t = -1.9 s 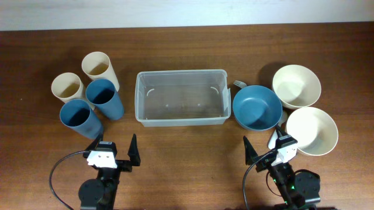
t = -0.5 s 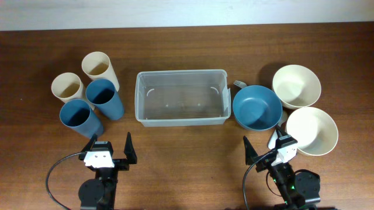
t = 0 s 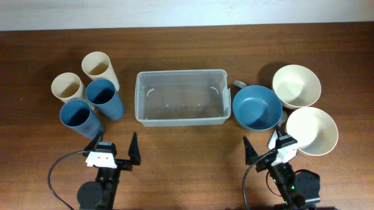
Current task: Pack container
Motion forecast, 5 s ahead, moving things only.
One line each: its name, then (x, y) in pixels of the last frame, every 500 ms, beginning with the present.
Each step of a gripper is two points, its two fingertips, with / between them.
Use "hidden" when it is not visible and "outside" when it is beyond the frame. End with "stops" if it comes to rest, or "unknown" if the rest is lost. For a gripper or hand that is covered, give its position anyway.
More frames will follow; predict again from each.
robot's left gripper: (102, 130)/(134, 132) (100, 119)/(135, 124) (118, 96)/(149, 105) (141, 96)/(165, 115) (136, 86)/(161, 99) (108, 82)/(140, 78) (77, 94)/(116, 88) (85, 93)/(121, 87) (95, 97)/(125, 93) (99, 97)/(128, 93) (103, 97)/(131, 92)

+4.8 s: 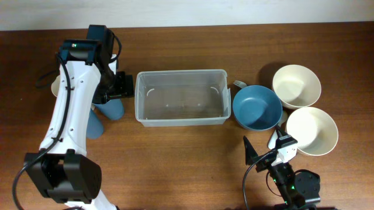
blue cup: (105, 99) (105, 99) (105, 99) (105, 99) (106, 100) (106, 104) (109, 100) (112, 88) (120, 81) (146, 79) (150, 88)
robot's left gripper: (102, 99)/(130, 95) (107, 96)/(132, 92) (112, 95)/(131, 92) (113, 93)/(129, 90) (117, 99)/(125, 98) (121, 100)/(121, 100) (120, 98)/(120, 98) (131, 84)/(131, 84) (141, 74)/(142, 74) (159, 80)/(160, 80) (162, 90)/(163, 90)

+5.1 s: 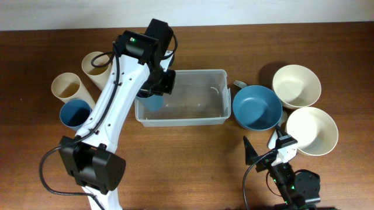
blue cup: (148, 90) (148, 88) (148, 86) (150, 85) (152, 85) stops
robot's left gripper: (162, 92)/(162, 92) (165, 90)/(165, 90) (159, 85)/(159, 85) (161, 84)/(161, 84) (165, 83)/(165, 83) (164, 86)/(166, 86) (160, 86)/(170, 87) (157, 75)/(169, 77) (143, 72)/(156, 73) (106, 82)/(120, 81) (80, 108)/(102, 102)

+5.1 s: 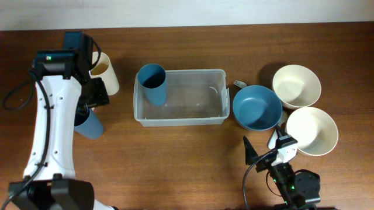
blue cup: (81, 118) (81, 118) (81, 118) (81, 120) (84, 123) (92, 100) (122, 65) (118, 46) (131, 57) (144, 63) (149, 68)
robot's left gripper: (78, 109)/(100, 103) (75, 117)/(94, 109) (83, 119)/(99, 113) (95, 116)/(95, 116) (99, 118)/(99, 118) (107, 94)/(107, 94) (135, 73)/(136, 73) (132, 57)/(132, 57) (144, 57)/(144, 57) (153, 66)/(153, 66) (157, 68)/(158, 68)

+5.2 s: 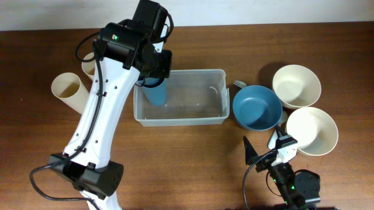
blue cup: (150, 71) (154, 78) stops
cream cup: (100, 73) (100, 73) (100, 73) (100, 73) (100, 73) (100, 73) (101, 73) (101, 74) (101, 75) (101, 71) (97, 58)
robot's left gripper: (158, 69)/(158, 69) (155, 68)/(161, 68) (154, 66)/(163, 67) (131, 69)/(152, 70) (82, 61)/(118, 59) (88, 61)/(120, 65) (93, 60)/(122, 63) (99, 67)/(121, 69) (111, 69)/(111, 69) (111, 66)/(111, 66) (109, 49)/(109, 49)

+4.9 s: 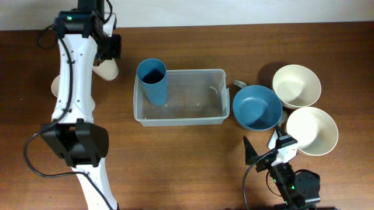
cream cup: (98, 60) (95, 50) (107, 42) (139, 67) (151, 99) (156, 101) (155, 101) (159, 102) stops
robot's left gripper: (110, 52)/(110, 52) (107, 42)/(107, 42) (122, 36)/(122, 36) (150, 70)/(150, 70) (170, 104)/(170, 104) (169, 100)/(169, 100) (166, 102)/(166, 102) (167, 106)/(167, 106) (168, 106)/(168, 106) (170, 106)/(170, 106) (160, 103)/(170, 108)

